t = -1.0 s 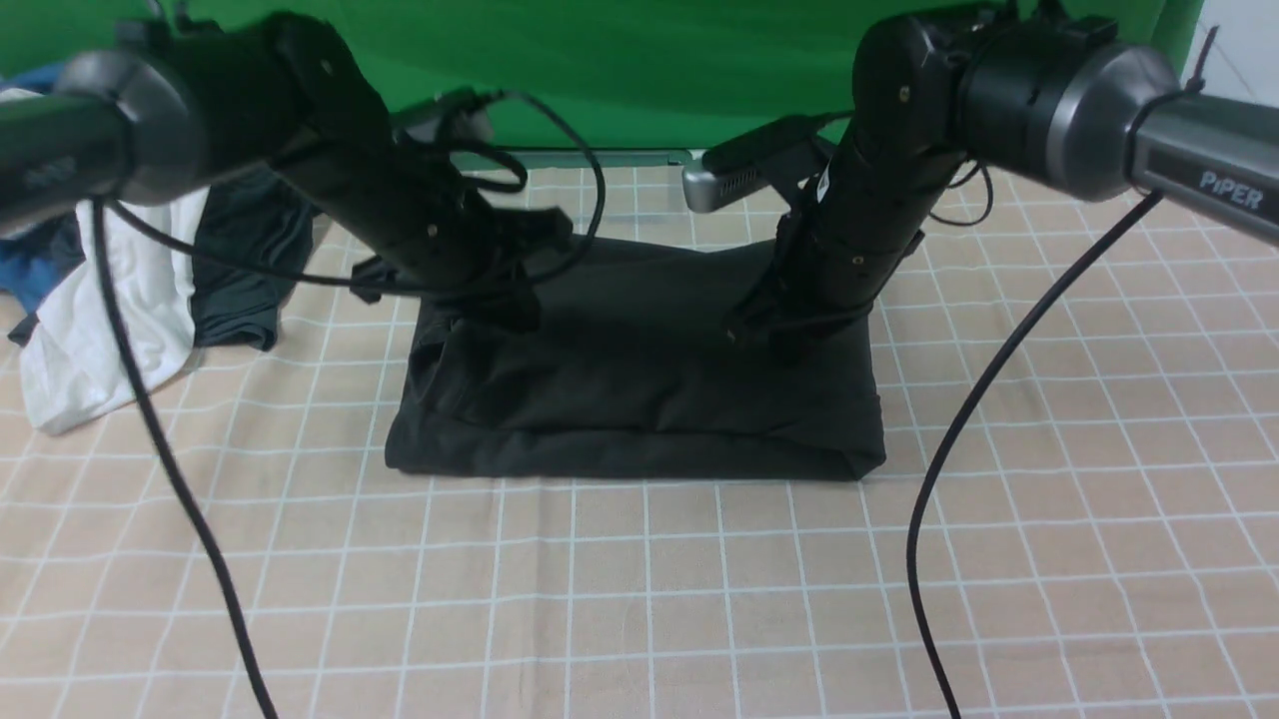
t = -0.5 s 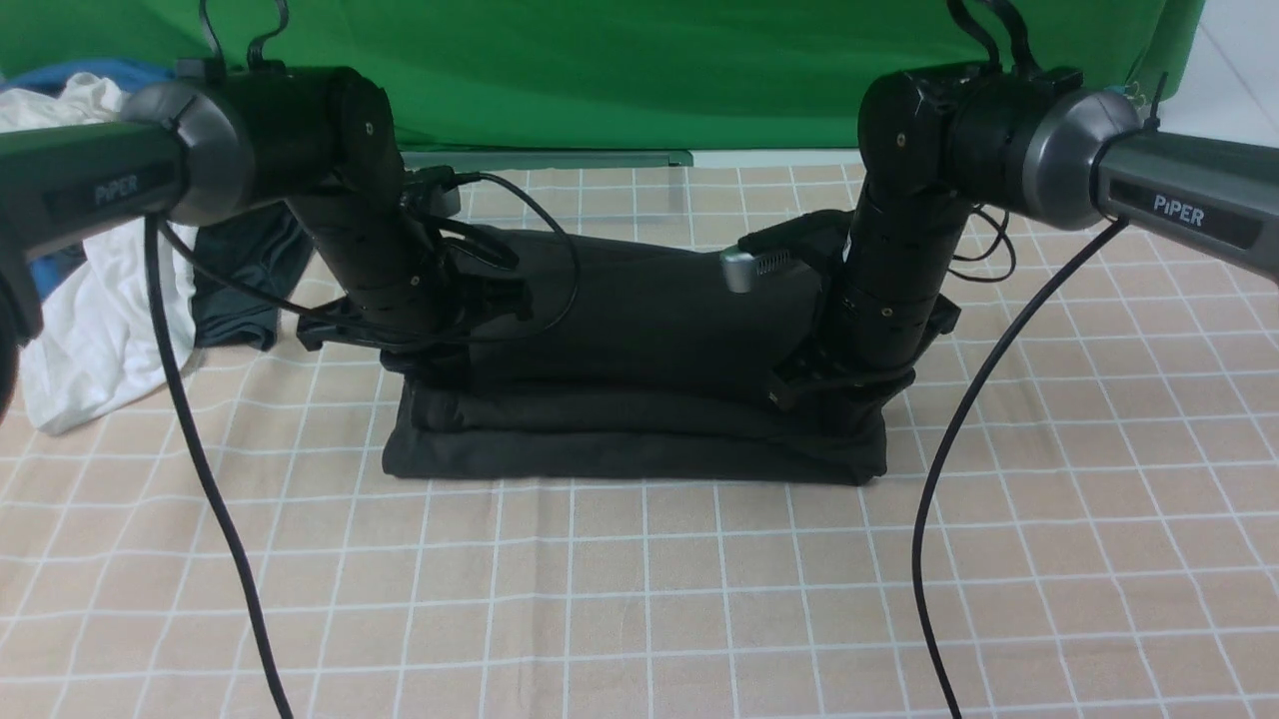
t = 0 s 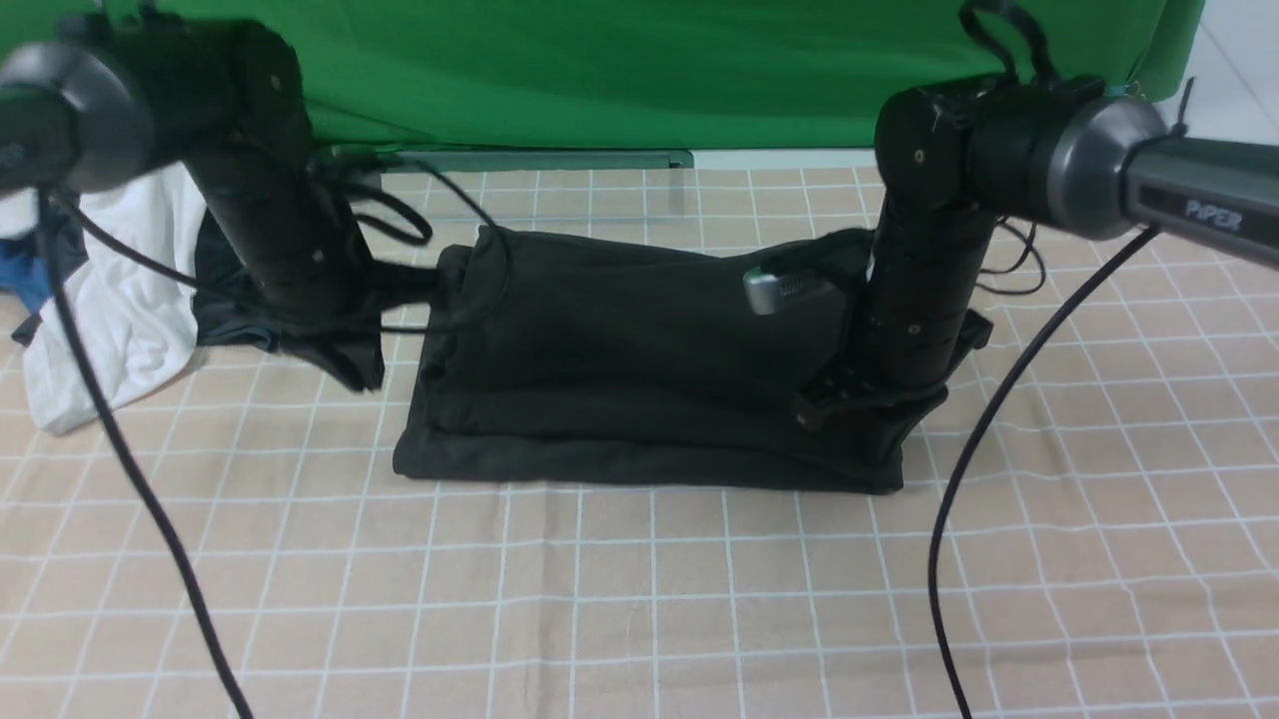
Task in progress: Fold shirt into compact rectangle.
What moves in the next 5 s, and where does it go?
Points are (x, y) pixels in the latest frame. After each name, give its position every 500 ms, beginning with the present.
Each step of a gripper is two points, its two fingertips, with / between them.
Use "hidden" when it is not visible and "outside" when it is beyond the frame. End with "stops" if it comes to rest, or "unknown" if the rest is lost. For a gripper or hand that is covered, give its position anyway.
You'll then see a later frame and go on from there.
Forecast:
robot's left gripper: (369, 378)/(372, 378) (287, 296)/(290, 296) (232, 450)/(235, 450) (88, 444)/(92, 444) (64, 430)/(68, 430) (61, 428)/(66, 428) (21, 562)/(25, 562) (42, 608)/(46, 608) stops
robot's right gripper: (870, 457)/(874, 455) (1006, 221)/(1011, 219) (1220, 57)/(1228, 54) outside outside outside outside outside outside outside outside

